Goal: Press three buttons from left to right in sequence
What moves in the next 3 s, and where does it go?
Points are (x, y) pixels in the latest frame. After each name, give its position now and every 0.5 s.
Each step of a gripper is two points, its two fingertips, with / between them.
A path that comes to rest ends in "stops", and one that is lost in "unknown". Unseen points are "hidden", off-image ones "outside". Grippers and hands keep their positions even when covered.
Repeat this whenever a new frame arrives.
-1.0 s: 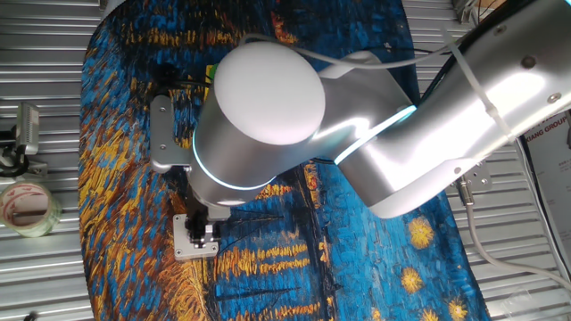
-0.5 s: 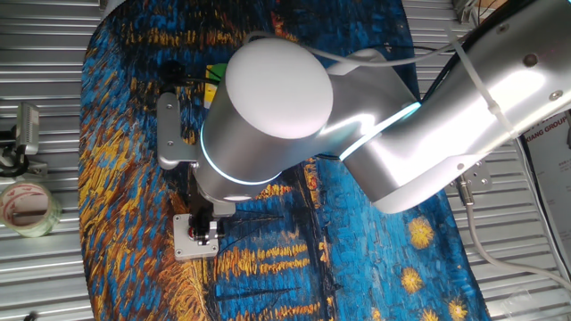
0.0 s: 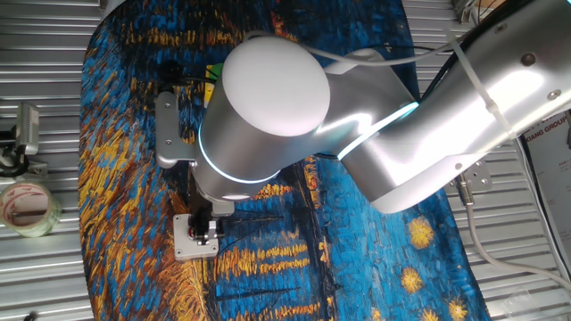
gripper: (197, 229)/(196, 208) (197, 229)/(196, 208) (196, 229)/(195, 208) (196, 229)/(195, 208) (199, 228)/(198, 206) (206, 227)/(204, 205) (211, 226)/(209, 204)

